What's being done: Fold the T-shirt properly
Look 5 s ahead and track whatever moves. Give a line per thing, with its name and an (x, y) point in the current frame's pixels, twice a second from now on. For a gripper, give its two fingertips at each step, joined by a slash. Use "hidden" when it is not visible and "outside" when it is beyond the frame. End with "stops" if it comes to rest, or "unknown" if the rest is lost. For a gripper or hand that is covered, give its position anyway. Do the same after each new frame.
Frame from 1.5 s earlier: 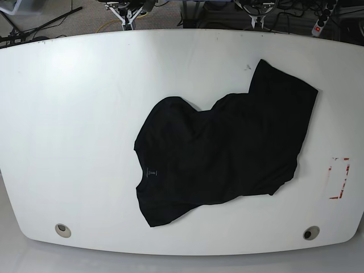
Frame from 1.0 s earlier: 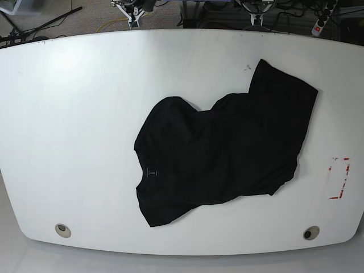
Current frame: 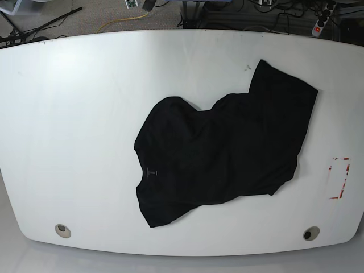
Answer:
robot's left gripper: outside outside (302, 16)/(281, 14) (306, 40)/(284, 39) (306, 49)/(284, 48) (305, 47)/(284, 46) (305, 45)/(284, 44) (305, 45)/(284, 44) (302, 48)/(281, 47) (289, 60)/(268, 60) (279, 69)/(260, 70)
robot's right gripper: outside outside (115, 10)/(107, 10) (117, 49)/(110, 50) (128, 94)/(113, 95) (144, 119)/(124, 118) (149, 126)/(133, 122) (165, 135)/(149, 129) (159, 131)/(158, 131) (153, 128)/(152, 128) (150, 127)/(149, 127)

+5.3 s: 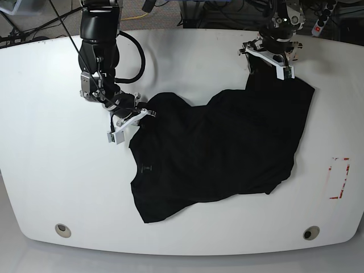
black T-shirt: (220, 145) (208, 141) (196, 137) (188, 139) (193, 162) (205, 199) (219, 220) (221, 203) (214, 172) (207, 141) (202, 127)
robot's left gripper: (275, 67)/(256, 70) (268, 71)/(267, 71) (289, 76)/(288, 76) (328, 107)/(327, 107) (350, 160)/(350, 160) outside outside outside (337, 145)/(336, 145) (335, 104)/(335, 104) (338, 87)/(338, 87)
robot's right gripper: (150, 127)/(150, 127) (149, 126)/(148, 126) (125, 130)/(124, 130) (90, 158)/(89, 158) (80, 206)/(80, 206) (74, 264)/(74, 264) outside (73, 235)/(72, 235) (90, 164)/(89, 164) (98, 112)/(98, 112) (97, 89)/(96, 89)

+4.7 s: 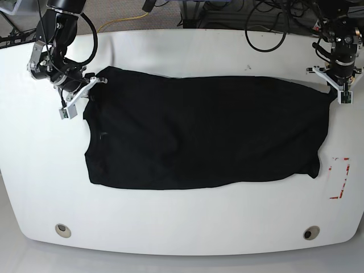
black T-shirt: (204, 129) (201, 126) (197, 122) (184, 143) (212, 175) (211, 182) (200, 181) (190, 181) (180, 150) (196, 130) (198, 105)
robot's left gripper: (340, 96)/(339, 96) (340, 88)/(339, 88) (307, 114)/(306, 114) (298, 153)/(297, 153) (320, 220)/(319, 220) outside outside (350, 235)/(349, 234) (323, 154)/(322, 154) (334, 91)/(333, 91) (346, 58)/(345, 58)
robot's right gripper: (99, 99)/(99, 99) (98, 85)/(97, 85) (87, 113)/(86, 113) (85, 161)/(85, 161) (77, 222)/(76, 222) outside outside (62, 225)/(62, 225) (70, 154)/(70, 154) (70, 102)/(70, 102) (76, 70)/(75, 70)

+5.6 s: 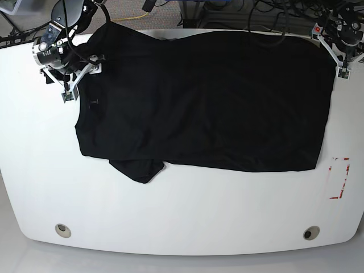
black T-shirt: (202, 101) (202, 101) (202, 101) (202, 101) (203, 101) (203, 101) (203, 100) (203, 98) (207, 140) (207, 198) (210, 231)
robot's left gripper: (349, 65)/(332, 60) outside/(344, 78) (363, 86)/(341, 87) outside/(346, 114) (345, 144)/(319, 146) (326, 148)/(302, 150) (312, 149)/(306, 149) (309, 145)/(309, 145) (321, 176)/(320, 176) (362, 236)/(360, 236) outside
robot's right gripper: (95, 75)/(69, 78) (85, 119)/(61, 119) (95, 148)/(75, 146) (98, 148)/(87, 146) (93, 147)/(92, 147) (94, 146)/(94, 146) (97, 149)/(97, 149) (91, 151)/(90, 151) (86, 186)/(86, 186) (63, 251)/(63, 251) outside

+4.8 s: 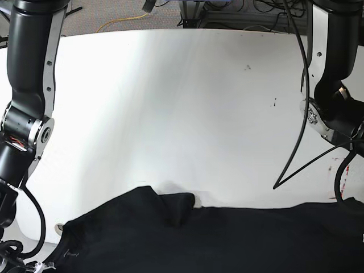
black T-shirt: (205, 242) (219, 214) (200, 148) (205, 131) (206, 115) (220, 111) (222, 106) stops
robot's left gripper: outside (362, 221)/(361, 221) (334, 144)/(334, 144) (334, 107)/(333, 107) (342, 91)/(330, 86) outside/(353, 83) outside/(348, 95) (348, 93)/(331, 85) (349, 86)/(335, 80) stops
robot's right gripper: outside (55, 224)/(54, 224) (76, 137)/(76, 137) (91, 100)/(91, 100) (96, 81)/(88, 83) (92, 82)/(78, 87) (102, 75)/(89, 81) (117, 101)/(103, 107) (157, 126)/(142, 135) (174, 119)/(159, 127) (165, 123)/(164, 123)

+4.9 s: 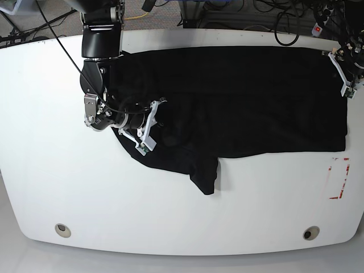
black T-shirt: (222, 106) (227, 114) (229, 118) (225, 120) (225, 120) (224, 121) (218, 117) (208, 104) (202, 93) stops
robot's left gripper: (349, 86)/(334, 80) (348, 86)/(334, 80) (339, 86)/(325, 79) (336, 85)/(322, 78) (346, 76)/(331, 72) (341, 67)/(326, 65) (341, 72)/(329, 68) (342, 66)/(331, 62) (345, 84)/(329, 76) (353, 91)/(334, 83) (352, 102)/(333, 97)
robot's right gripper: (166, 122)/(165, 122) (163, 144)/(162, 144) (163, 150)/(163, 150) (141, 150)/(122, 159) (95, 113)/(74, 118) (108, 105)/(88, 109) (95, 98)/(93, 98) (84, 59)/(82, 59) (82, 58)/(61, 63) (88, 103)/(64, 110) (96, 136)/(75, 140)

